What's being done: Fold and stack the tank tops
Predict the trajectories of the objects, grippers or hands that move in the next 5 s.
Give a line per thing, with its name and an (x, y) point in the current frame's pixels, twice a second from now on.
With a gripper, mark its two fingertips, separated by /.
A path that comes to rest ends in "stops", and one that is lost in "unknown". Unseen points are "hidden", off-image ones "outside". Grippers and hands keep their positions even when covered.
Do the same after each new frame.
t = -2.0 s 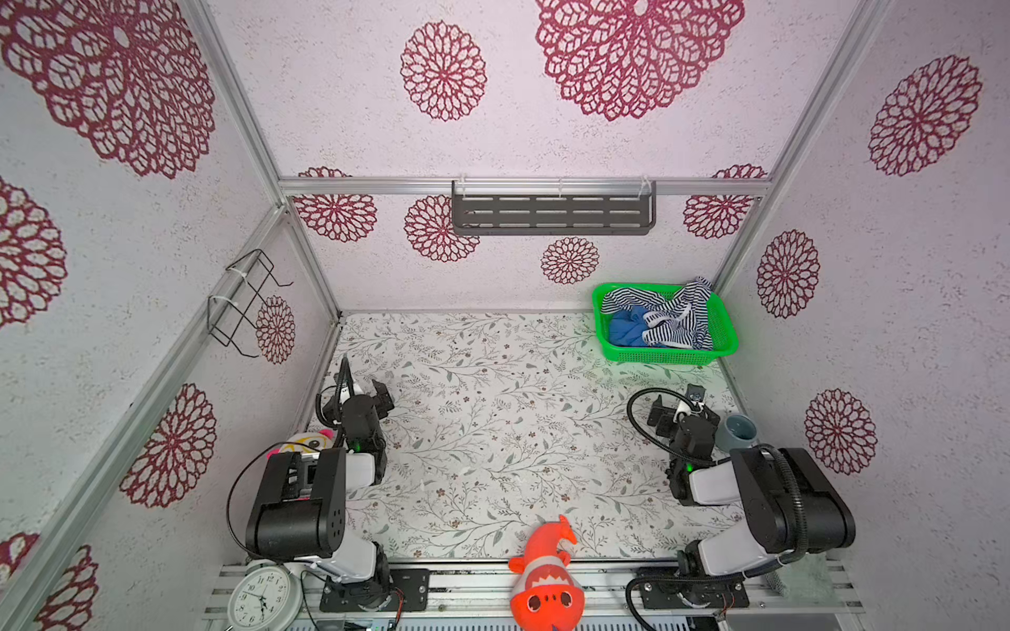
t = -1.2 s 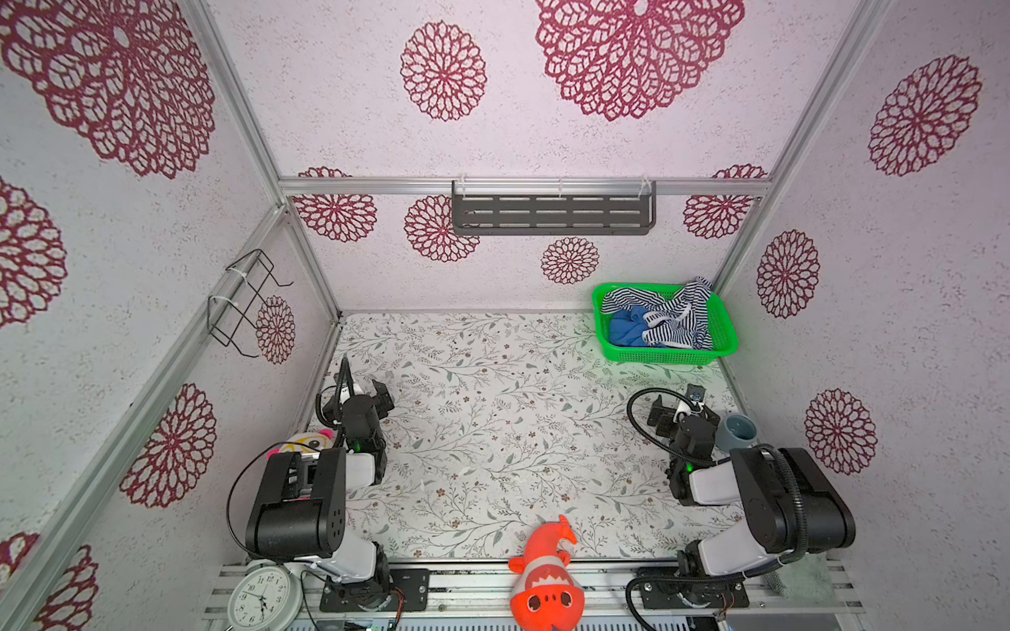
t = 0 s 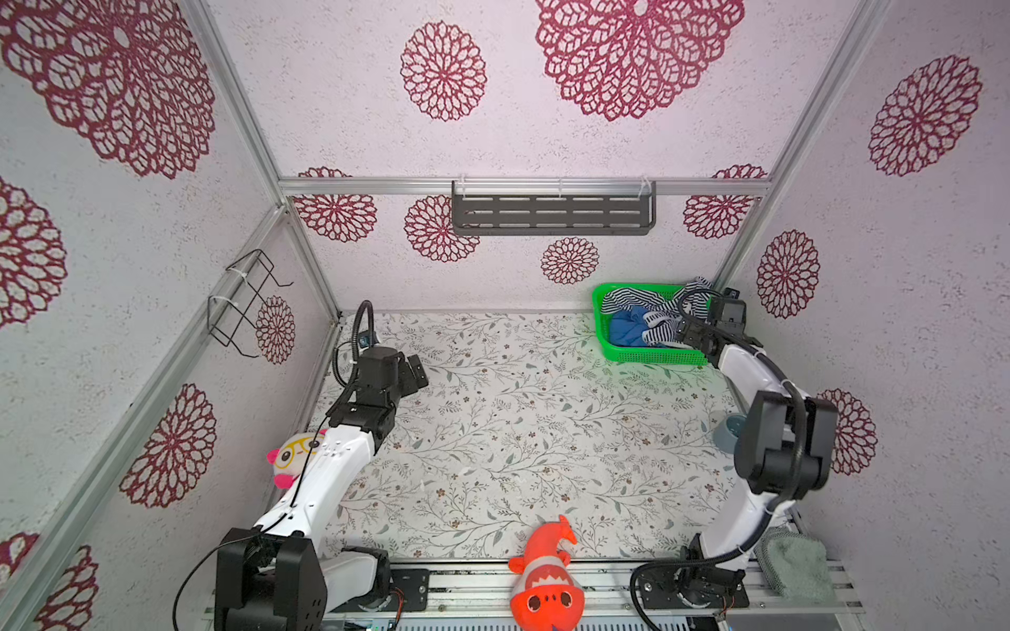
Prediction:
navy and white striped tank top: (668, 315) (666, 315) (661, 314) (616, 313) (549, 341) (535, 379) stops
robot's left gripper: (376, 376)/(415, 362) (388, 393)/(425, 378) (397, 397)/(434, 382) (408, 381)/(442, 368) (411, 371)/(442, 356) (414, 385)/(443, 370) (432, 395)/(456, 382) (448, 394)/(471, 384) (456, 394)/(477, 385) (485, 393)/(503, 388) (494, 396)/(512, 391)
robot's right gripper: (685, 326)/(723, 339) (678, 328)/(687, 332) (698, 294)/(698, 294) (613, 245)/(614, 245) (582, 239)/(583, 238) (585, 293)/(603, 296) (561, 372)/(578, 372) (536, 406)/(545, 408) (612, 403)/(613, 404) (537, 420)/(560, 425) (547, 421)/(548, 421)

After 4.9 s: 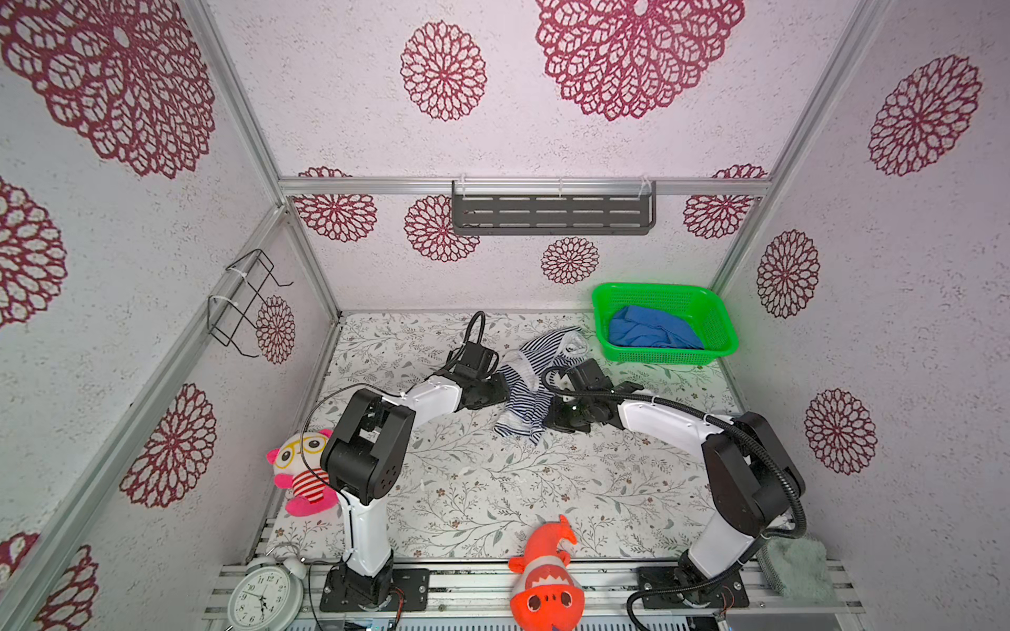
navy and white striped tank top: (535, 382) (554, 385) (569, 393) (574, 396) (572, 392) (558, 372) (545, 351) (533, 369) (528, 413) stops
robot's left gripper: (493, 397)/(511, 391) (483, 392)/(500, 386) (503, 397)/(515, 394) (527, 420)/(535, 419) (534, 422)/(543, 420) (546, 423)/(547, 423) (469, 357)/(469, 357) (454, 394)/(454, 394) (442, 455)/(464, 450) (434, 449)/(450, 443) (443, 443)/(445, 442)
robot's right gripper: (544, 423)/(545, 423) (620, 403)/(620, 404) (636, 420)/(637, 420) (636, 415)/(637, 415) (638, 414)/(638, 414) (636, 411)/(637, 411) (618, 349)/(619, 349) (611, 362)/(611, 362) (619, 444)/(632, 448) (601, 426)/(607, 428) (559, 419)/(560, 418)

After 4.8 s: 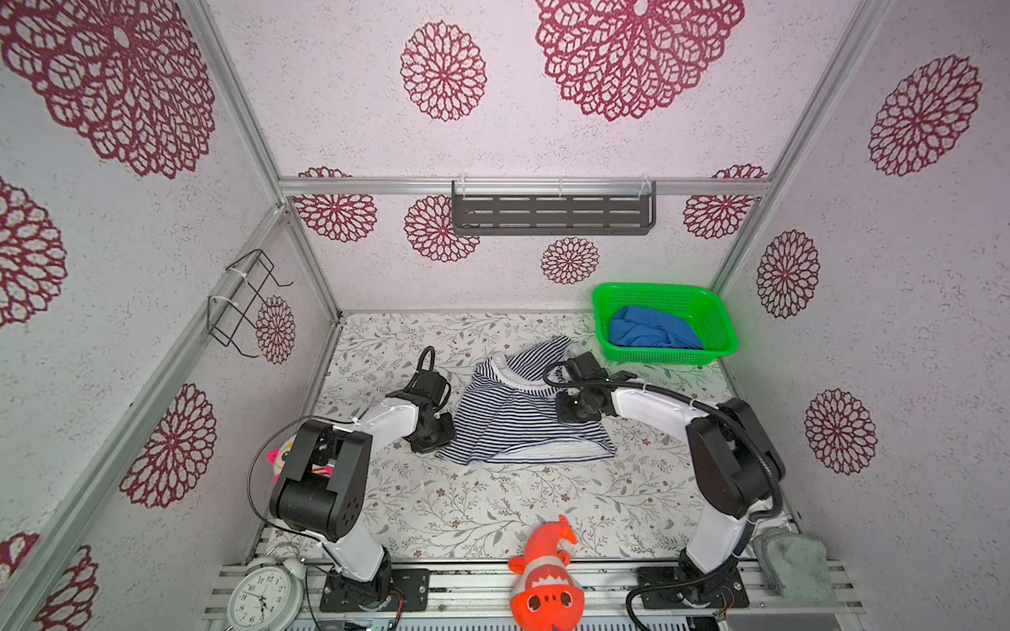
navy and white striped tank top: (527, 413) (527, 413) (527, 413) (527, 413) (527, 413) (527, 413) (523, 373) (517, 333) (505, 334) (478, 306) (456, 370)
robot's left gripper: (441, 444)/(447, 443) (443, 442)/(444, 442) (444, 440)/(445, 440) (433, 443)/(449, 436) (438, 446)/(452, 440) (450, 442)/(451, 442) (440, 370)/(440, 370) (397, 287)/(398, 287) (392, 273)/(393, 273) (347, 271)/(348, 271) (298, 291)/(299, 290)
robot's right gripper: (561, 414)/(564, 414) (572, 441)/(574, 441) (613, 464)/(619, 464) (618, 440)/(629, 445) (608, 450)/(620, 457) (610, 451)/(617, 455) (617, 387)/(618, 387) (643, 281)/(643, 281) (629, 254)/(629, 254) (629, 264)/(629, 264) (630, 288)/(631, 288)

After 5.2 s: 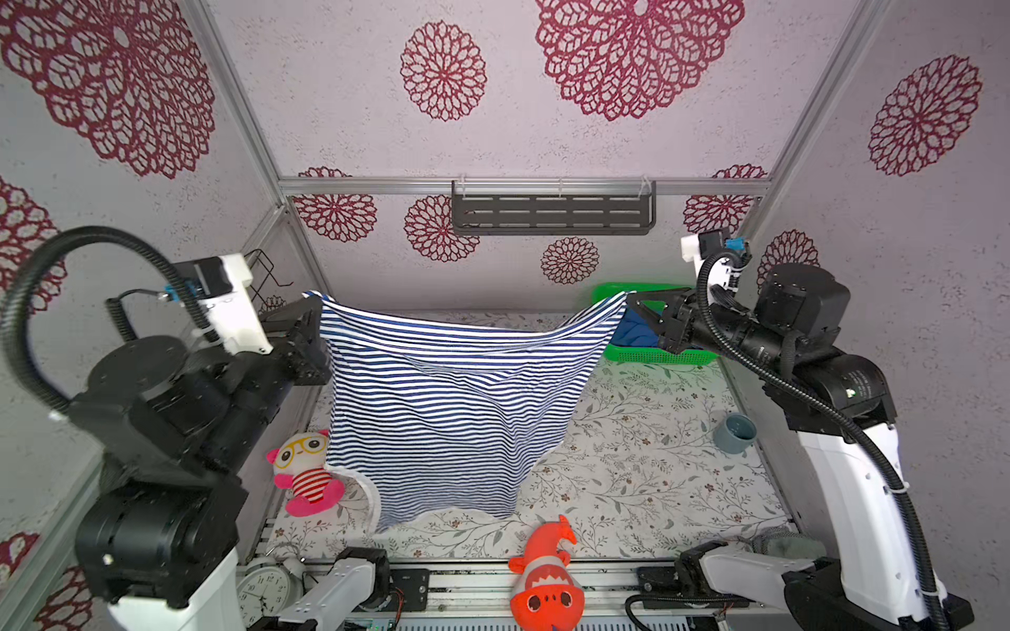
navy and white striped tank top: (453, 402) (473, 424) (477, 399) (477, 399) (475, 401) (475, 415) stops
robot's left gripper: (320, 296)/(321, 296) (390, 340)/(391, 340) (387, 313)/(409, 304) (400, 354)/(418, 346) (423, 349)/(437, 342) (459, 341)/(479, 336) (451, 334)/(469, 328) (472, 339)/(486, 333) (483, 344)/(506, 339) (407, 388)/(430, 380) (413, 385)/(416, 383)
robot's right gripper: (624, 297)/(624, 297) (570, 339)/(570, 339) (556, 316)/(577, 322) (535, 369)/(548, 368) (533, 411)/(542, 410) (534, 407)/(549, 405) (551, 386)/(558, 385) (542, 412)/(549, 412) (537, 422)/(549, 420) (538, 394)/(555, 387) (549, 395)/(552, 394)

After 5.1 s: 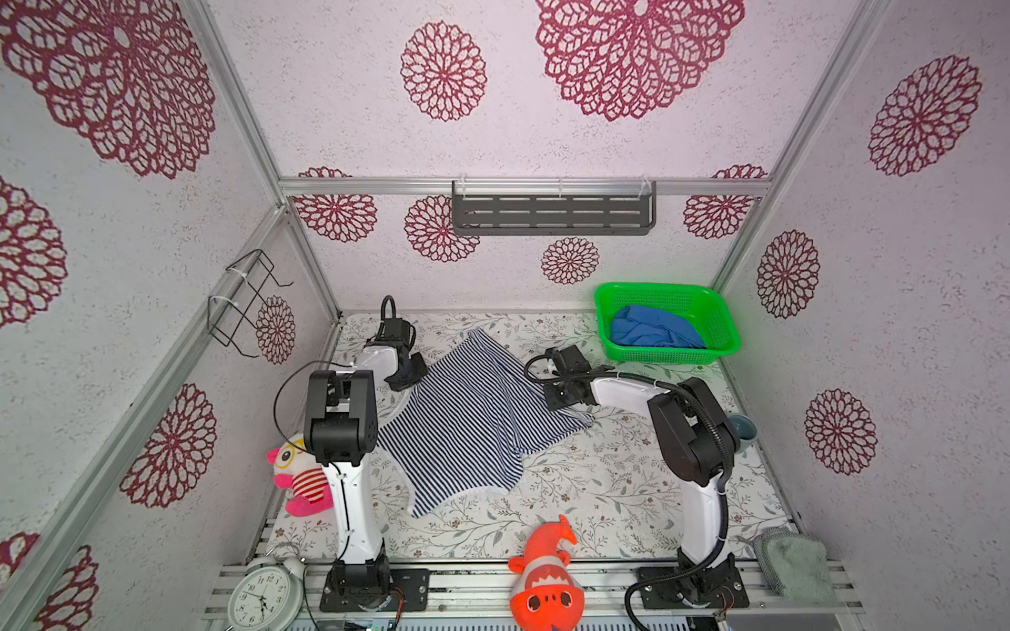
robot's left gripper: (416, 379)/(417, 379) (434, 345)/(437, 344) (414, 366)/(438, 358) (453, 409)/(476, 404) (442, 438)/(466, 434) (449, 408)/(473, 404) (439, 430)/(464, 425) (436, 429)/(460, 422) (435, 428)/(459, 421) (413, 426)/(440, 420) (426, 488)/(447, 477)
robot's right gripper: (553, 397)/(554, 397) (560, 436)/(575, 437) (547, 414)/(561, 412) (556, 437)/(572, 434) (601, 435)/(618, 435) (542, 374)/(578, 367) (519, 370)/(550, 361) (538, 364)/(570, 359) (561, 356)/(592, 352) (567, 383)/(595, 379) (581, 461)/(595, 461)

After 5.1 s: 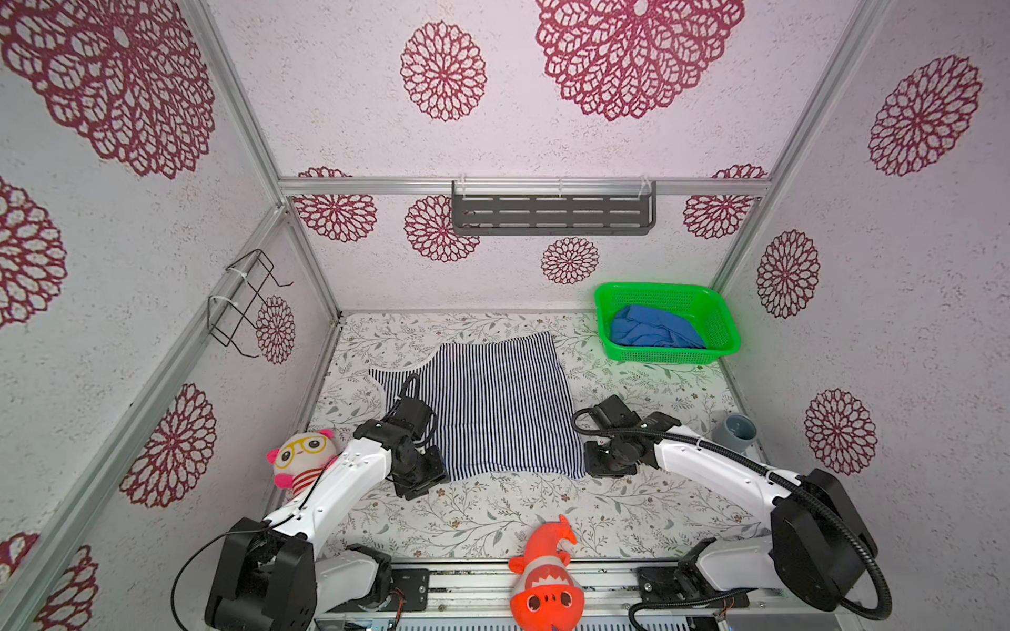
navy and white striped tank top: (484, 410) (484, 410) (484, 410) (484, 409) (484, 409) (484, 408) (484, 407) (484, 406) (484, 400) (486, 394) (487, 388)
robot's left gripper: (430, 491)/(449, 481) (428, 494)/(449, 482) (431, 496)/(448, 486) (437, 482)/(440, 481) (436, 448)/(437, 448) (424, 481)/(446, 474) (433, 491)/(449, 485) (441, 484)/(444, 483) (439, 456)/(440, 456) (438, 424)/(439, 424) (439, 406)/(440, 406)
robot's right gripper: (586, 470)/(595, 470) (579, 473)/(589, 475) (577, 475)/(586, 477) (581, 474)/(582, 474) (579, 448)/(580, 448) (587, 448)/(588, 448) (586, 450)/(586, 450) (584, 450)/(585, 450) (579, 437)/(580, 437) (578, 411)/(579, 411) (571, 383)/(571, 383)

